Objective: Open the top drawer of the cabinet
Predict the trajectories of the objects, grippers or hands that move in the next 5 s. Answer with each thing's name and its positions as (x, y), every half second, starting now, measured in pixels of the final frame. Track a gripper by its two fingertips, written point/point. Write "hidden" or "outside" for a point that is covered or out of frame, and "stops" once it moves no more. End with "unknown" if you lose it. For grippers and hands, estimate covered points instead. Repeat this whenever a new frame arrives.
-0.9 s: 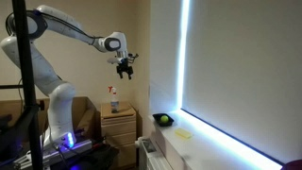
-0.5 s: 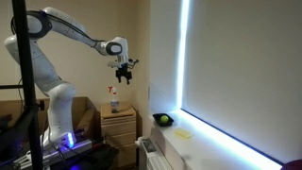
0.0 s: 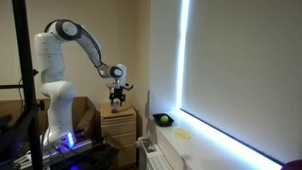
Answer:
gripper: (121, 106)/(113, 105) (120, 106)/(111, 105) (121, 115)/(115, 112) (118, 122)/(115, 117) (120, 123)/(116, 118) (123, 119)/(120, 113) (123, 121)/(121, 115) (121, 125)/(120, 118) (120, 125)/(119, 118) (124, 125)/(123, 118) (129, 128)/(127, 122)

